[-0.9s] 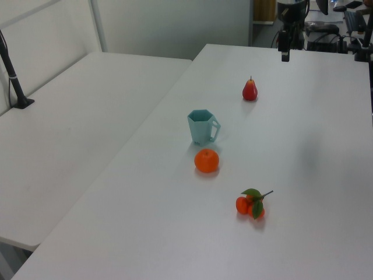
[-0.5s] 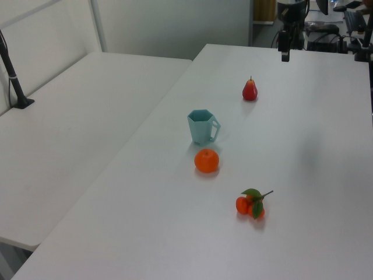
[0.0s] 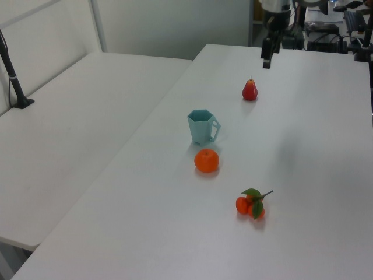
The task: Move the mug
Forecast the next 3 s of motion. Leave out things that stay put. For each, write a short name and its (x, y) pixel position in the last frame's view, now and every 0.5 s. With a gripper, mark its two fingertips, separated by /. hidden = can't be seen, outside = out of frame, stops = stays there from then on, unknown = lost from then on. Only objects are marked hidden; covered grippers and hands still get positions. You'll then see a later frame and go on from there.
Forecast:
teal hexagonal mug: (203, 127) (203, 127) (203, 127) (203, 125) (207, 116) (238, 106) (268, 108)
gripper: (275, 53)/(266, 67) (239, 88)/(229, 102) (225, 119)/(213, 133) (213, 131)/(209, 135) (215, 124)/(212, 128) (253, 101)/(250, 104) (284, 109)/(281, 113)

